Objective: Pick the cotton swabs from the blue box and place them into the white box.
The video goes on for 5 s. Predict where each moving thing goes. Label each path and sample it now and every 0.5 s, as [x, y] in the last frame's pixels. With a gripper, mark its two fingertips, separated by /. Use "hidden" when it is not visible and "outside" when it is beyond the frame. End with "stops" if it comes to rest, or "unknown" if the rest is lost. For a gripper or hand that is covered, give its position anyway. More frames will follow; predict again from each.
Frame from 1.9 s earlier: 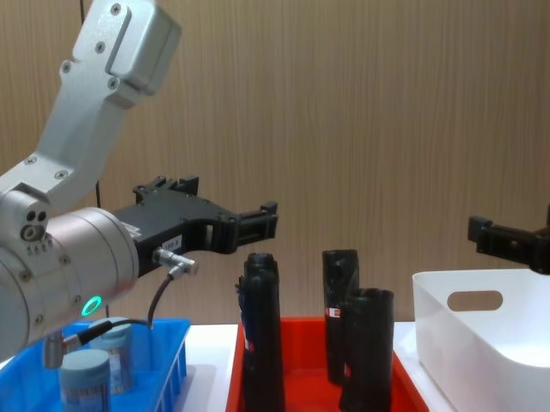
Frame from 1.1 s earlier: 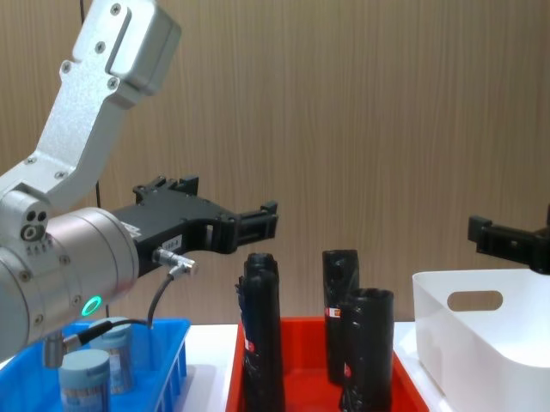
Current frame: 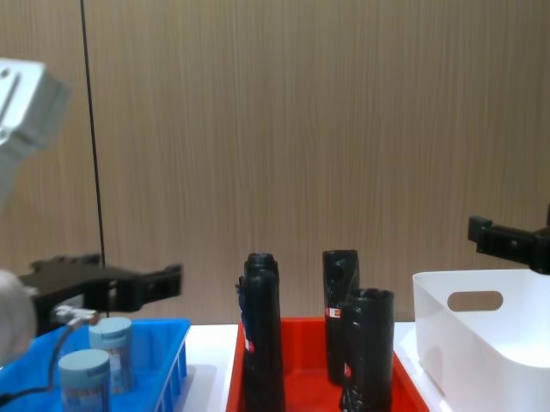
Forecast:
cotton swab jar with blue lid: [85, 391] [85, 391] [85, 391] [85, 391] [85, 391] [85, 391] [89, 391] [91, 368] [107, 335] [145, 305] [195, 290]
left gripper: [176, 277]/[94, 263] [120, 312]/[50, 306] [97, 335]/[40, 332] [95, 350]/[53, 347] [108, 362]/[71, 357] [122, 369]/[89, 361] [120, 369]/[97, 363] [122, 348]/[101, 341] [140, 315]/[115, 308] [175, 287]/[147, 277] [223, 273]/[193, 261]

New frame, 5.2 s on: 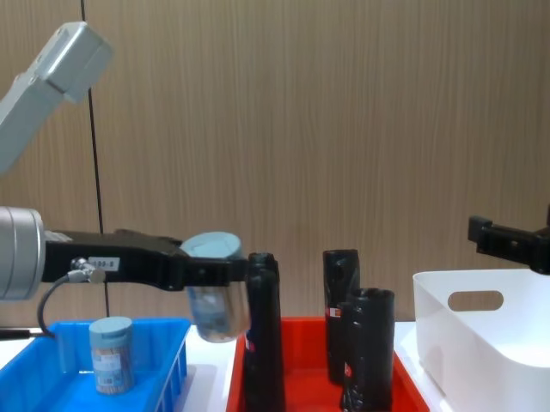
cotton swab jar with blue lid: [217, 286] [263, 285] [310, 284] [337, 282] [341, 282] stops
left gripper: [244, 270]/[213, 257] [287, 265]/[259, 252] [330, 261]/[305, 247] [355, 258]/[331, 242] [359, 257]/[335, 241] stops
right gripper: [473, 228]/[548, 215] [473, 228]/[548, 215] [473, 228]/[548, 215] [471, 229]/[548, 215] [463, 241]/[536, 220] [460, 271]/[520, 241] [457, 300]/[503, 265] [434, 315]/[467, 278] [387, 317]/[421, 279] [350, 319]/[385, 281] [325, 322]/[362, 284]

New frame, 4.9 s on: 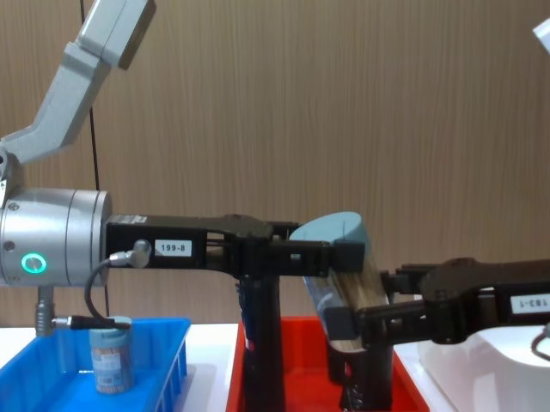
cotton swab jar with blue lid: [343, 282] [340, 282] [332, 283] [335, 274] [374, 257] [435, 242] [465, 253] [496, 264] [518, 315] [525, 383] [525, 383]
left gripper: [361, 257]/[337, 241] [361, 257]/[337, 241] [363, 259]/[329, 238] [364, 261]/[327, 236] [364, 261]/[327, 236] [364, 261]/[327, 236] [364, 261]/[327, 236] [364, 261]/[327, 236] [364, 261]/[327, 236] [364, 262]/[325, 237] [363, 266]/[318, 239]
right gripper: [328, 323]/[366, 284] [311, 321]/[347, 284] [302, 309]/[323, 284] [306, 296]/[324, 276] [347, 279]/[363, 261] [407, 261]/[424, 246] [438, 270]/[458, 258] [469, 279]/[492, 270] [489, 288]/[524, 277] [487, 290]/[540, 275] [480, 287]/[536, 271]

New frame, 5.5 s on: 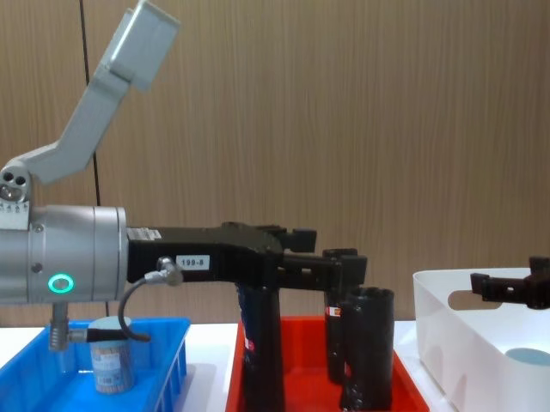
left gripper: [363, 270]/[312, 241] [353, 270]/[292, 236] [339, 259]/[269, 227] [313, 244]/[243, 214] [287, 227]/[211, 198] [272, 215]/[192, 186] stops
right gripper: [473, 283]/[533, 266] [466, 264]/[534, 247] [470, 235]/[547, 221] [473, 228]/[548, 215] [473, 228]/[548, 215] [473, 228]/[548, 215] [473, 228]/[548, 215] [438, 250]/[509, 236] [403, 272]/[468, 256] [378, 296]/[438, 279] [359, 323]/[415, 303]

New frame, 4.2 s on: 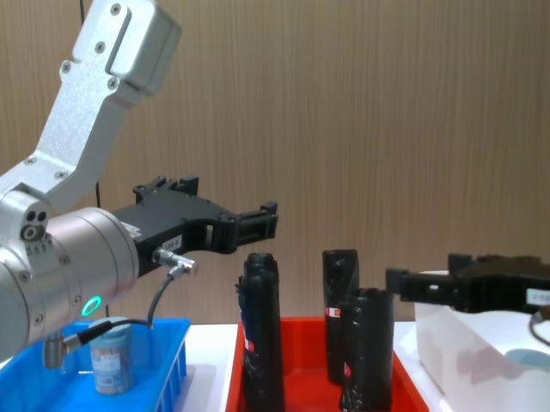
black garbage bag roll: [367, 360] [367, 360] [367, 360] [367, 360] [370, 339] [373, 318] [376, 297] [419, 222] [471, 184] [499, 207] [521, 244]
right gripper: [389, 281]/[451, 264] [370, 307]/[429, 288] [351, 329]/[405, 308] [329, 334]/[378, 312] [336, 304]/[376, 286] [342, 274]/[373, 261] [349, 244]/[370, 235] [395, 168]/[416, 162] [448, 133]/[470, 128] [474, 153]/[497, 150] [493, 185]/[517, 183]

